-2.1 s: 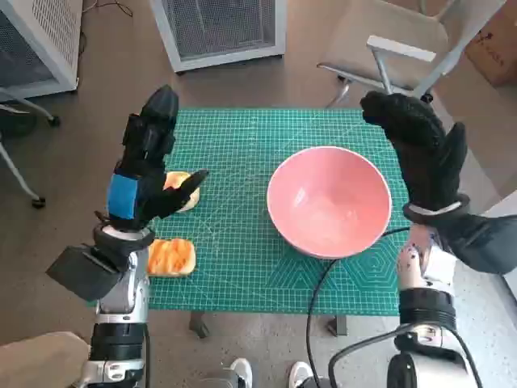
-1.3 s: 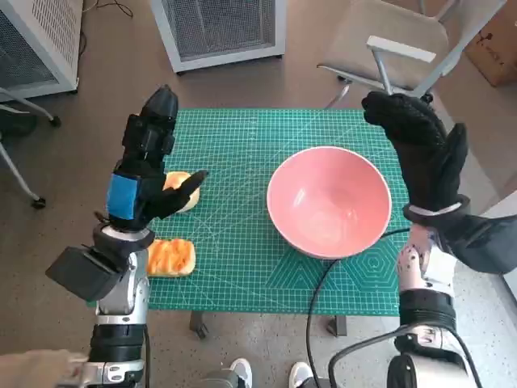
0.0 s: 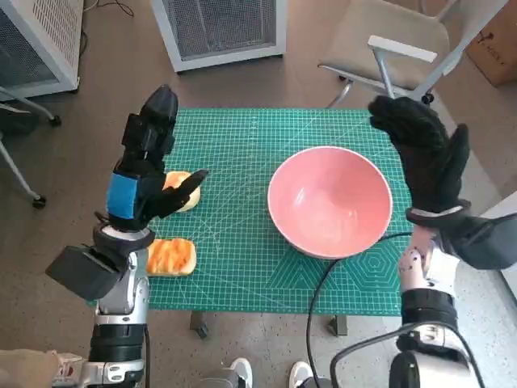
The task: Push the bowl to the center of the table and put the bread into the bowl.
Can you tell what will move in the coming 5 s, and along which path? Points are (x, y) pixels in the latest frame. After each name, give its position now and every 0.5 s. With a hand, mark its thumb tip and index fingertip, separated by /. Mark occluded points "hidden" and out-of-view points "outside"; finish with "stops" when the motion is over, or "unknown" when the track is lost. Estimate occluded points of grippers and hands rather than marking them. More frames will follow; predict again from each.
pink bowl: (329, 202) (329, 202) (329, 202) (329, 202) (329, 202) (329, 202) (329, 202) (329, 202) (324, 204) (315, 208) (304, 210)
left robot hand: (207, 171)/(166, 86) (206, 173)/(166, 89) (204, 175)/(164, 91) (203, 175)/(163, 90) (201, 175)/(160, 91) (199, 179)/(158, 95) (196, 183)/(153, 99) (187, 182)/(146, 99) (177, 185)/(137, 100) (166, 192)/(124, 104) (158, 201)/(109, 116)
right robot hand: (463, 126)/(374, 103) (486, 125)/(409, 106) (491, 126)/(429, 109) (479, 130)/(433, 118) (467, 136)/(426, 128) (463, 140)/(421, 134) (457, 145)/(416, 140) (442, 146)/(402, 142) (426, 147)/(387, 143) (409, 146)/(372, 144) (393, 141)/(357, 140)

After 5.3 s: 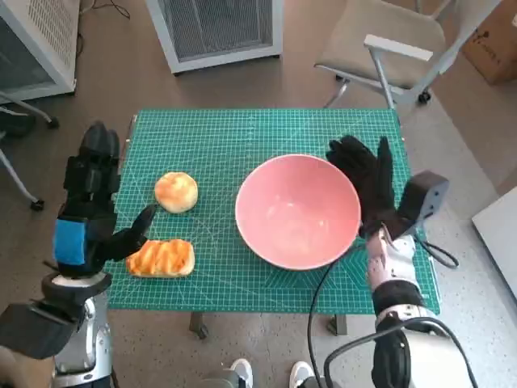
pink bowl: (298, 212) (286, 213) (277, 215) (272, 217) stops
left robot hand: (153, 206)/(99, 124) (148, 212)/(87, 132) (141, 215)/(77, 139) (140, 216)/(75, 141) (147, 213)/(84, 137) (154, 210)/(93, 133) (164, 205)/(112, 124) (171, 218)/(147, 127) (161, 248)/(158, 158) (156, 265)/(163, 178) (150, 281)/(168, 198)
right robot hand: (384, 138)/(347, 137) (370, 133)/(333, 132) (359, 130)/(322, 131) (363, 123)/(322, 122) (387, 109)/(338, 103) (410, 95)/(355, 83) (440, 95)/(354, 76) (453, 108)/(356, 86) (453, 108)/(356, 86) (451, 106)/(355, 85) (450, 104)/(353, 84)

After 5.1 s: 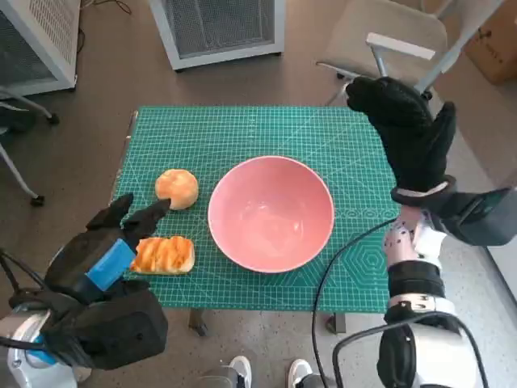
long ridged bread: (161, 257) (161, 257) (161, 257) (161, 257) (161, 257) (162, 254) (164, 249) (168, 248) (168, 252) (168, 248) (161, 226)
left robot hand: (149, 285)/(169, 202) (148, 292)/(173, 216) (149, 293)/(169, 221) (152, 287)/(168, 218) (155, 279)/(166, 215) (158, 272)/(170, 214) (161, 268)/(177, 218) (162, 266)/(179, 224) (161, 269)/(179, 231) (156, 265)/(176, 225) (145, 245)/(166, 200)

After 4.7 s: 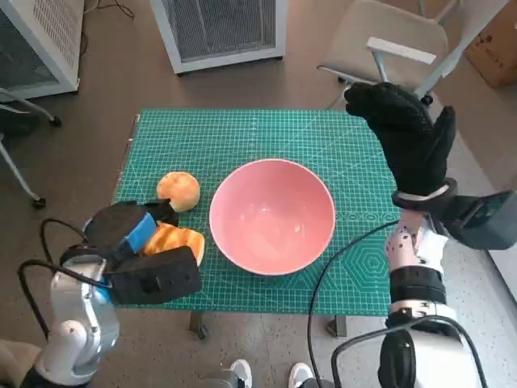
long ridged bread: (168, 243) (157, 214) (176, 186) (221, 173) (256, 173) (267, 175) (268, 182) (267, 218) (272, 223) (277, 220) (277, 220)
left robot hand: (153, 261)/(174, 220) (139, 234)/(161, 187) (151, 205)/(179, 153) (194, 190)/(226, 140) (231, 189)/(263, 146) (247, 191)/(276, 150) (250, 191)/(278, 149) (254, 198)/(284, 137) (251, 201)/(278, 131) (206, 198)/(236, 123) (153, 195)/(173, 110)
right robot hand: (449, 108)/(351, 89) (451, 106)/(351, 87) (451, 108)/(351, 89) (452, 111)/(353, 91) (455, 116)/(357, 95) (458, 121)/(362, 98) (460, 122)/(364, 99) (460, 122)/(364, 98) (458, 123)/(363, 99) (456, 124)/(361, 101) (454, 119)/(358, 98)

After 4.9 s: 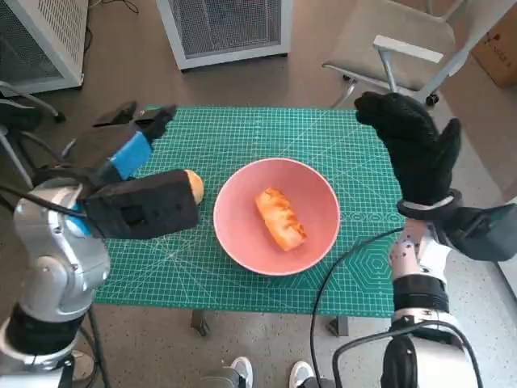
round bread bun: (178, 192) (178, 192) (178, 192) hidden (178, 192) (178, 192) (180, 196) (180, 200) (178, 191) (177, 184) (175, 173)
left robot hand: (153, 195)/(175, 109) (151, 197)/(165, 116) (159, 203)/(168, 133) (172, 202)/(183, 137) (176, 198)/(192, 137) (180, 199)/(198, 145) (176, 211)/(193, 167) (171, 213)/(187, 174) (168, 204)/(185, 166) (166, 198)/(184, 159) (164, 188)/(184, 148)
right robot hand: (456, 120)/(359, 99) (449, 116)/(352, 97) (448, 112)/(350, 95) (450, 112)/(351, 95) (459, 110)/(358, 91) (461, 114)/(361, 94) (462, 119)/(364, 98) stops

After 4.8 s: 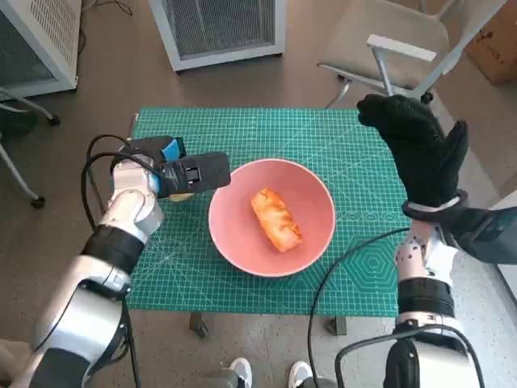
long ridged bread: (277, 220) (277, 220) (277, 220) (277, 220) (277, 220) (277, 220) (277, 220) (273, 221) (267, 226) stops
round bread bun: (176, 180) (173, 162) (188, 152) (208, 162) (247, 180) (278, 198) (279, 196) (292, 200) (290, 210) stops
left robot hand: (166, 194)/(183, 154) (161, 179)/(185, 139) (166, 173)/(199, 127) (182, 185)/(221, 135) (220, 200)/(261, 151) (250, 211)/(296, 172) (255, 209)/(295, 172) (260, 213)/(302, 159) (252, 215)/(290, 149) (250, 197)/(268, 117) (217, 160)/(199, 57)
right robot hand: (462, 122)/(363, 101) (461, 121)/(362, 100) (459, 120)/(359, 101) (457, 120)/(358, 102) (456, 120)/(357, 102) (456, 118)/(356, 101) (460, 118)/(359, 99) (455, 119)/(357, 99) (454, 117)/(355, 97) (454, 113)/(354, 92) (452, 96)/(348, 75)

